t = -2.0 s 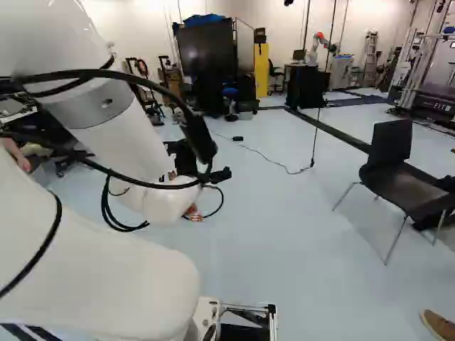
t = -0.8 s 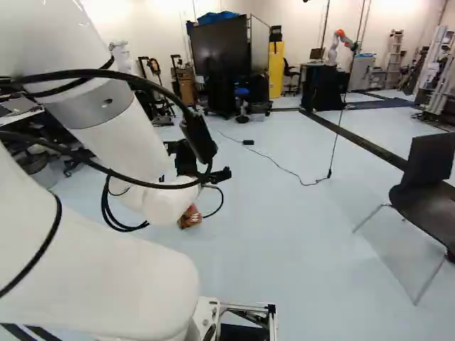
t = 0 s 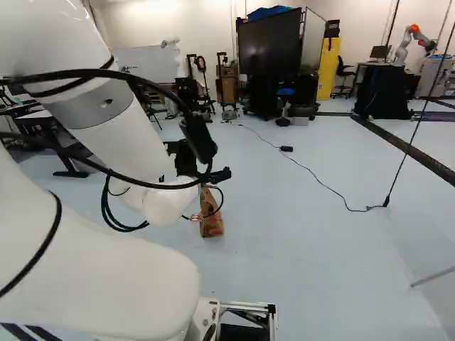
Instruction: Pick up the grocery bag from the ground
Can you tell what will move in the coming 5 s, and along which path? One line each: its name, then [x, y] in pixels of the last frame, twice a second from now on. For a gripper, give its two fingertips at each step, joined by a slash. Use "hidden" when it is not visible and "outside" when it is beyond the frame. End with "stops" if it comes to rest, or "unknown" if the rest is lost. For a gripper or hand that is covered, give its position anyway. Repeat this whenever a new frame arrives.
brown paper grocery bag: [210, 215] [210, 223] [209, 233] stops
black two-finger gripper: [164, 177]/[230, 173] [164, 177]/[230, 173] [168, 180]/[230, 175] [176, 183]/[228, 179] [182, 188]/[226, 181] [187, 191]/[225, 183] [189, 193]/[224, 185] [189, 196]/[221, 188] [190, 200]/[218, 191] [189, 204]/[215, 196] [190, 209]/[214, 200]

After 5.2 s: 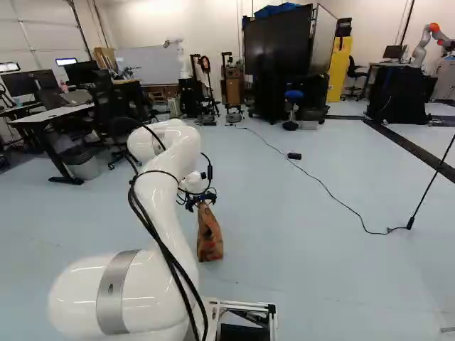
brown paper grocery bag: [209, 233] [209, 233] [209, 233] [209, 234] [209, 234] [208, 236] [206, 239] [203, 241] [199, 241] [192, 239] [191, 235]
black two-finger gripper: [191, 211]/[214, 202] [193, 216]/[215, 207] [194, 221]/[215, 212] [198, 223]/[212, 216] [203, 220]/[207, 219] [201, 220]/[205, 219] [198, 219]/[202, 218] [194, 219]/[198, 218] [189, 219]/[193, 218] [184, 218]/[188, 216] [183, 215]/[187, 214]

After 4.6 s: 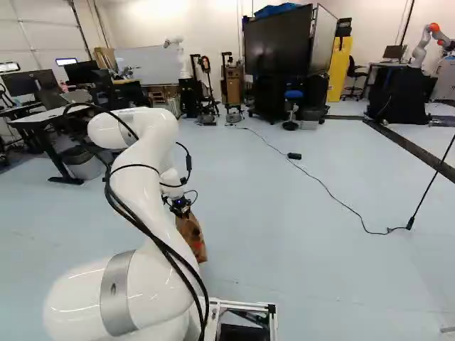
brown paper grocery bag: [191, 238] [191, 234] [188, 232] [186, 228] [185, 224] [184, 221] [187, 218] [191, 209] [199, 198] [208, 189] [213, 185]
black two-finger gripper: [183, 217]/[187, 216] [183, 215]/[187, 213] [182, 212]/[186, 210] [181, 209]/[185, 208] [179, 207]/[184, 206] [178, 204]/[183, 204] [180, 201]/[184, 200] [184, 194]/[188, 194] [191, 185]/[195, 184] [198, 178]/[202, 177] [202, 175]/[206, 174]

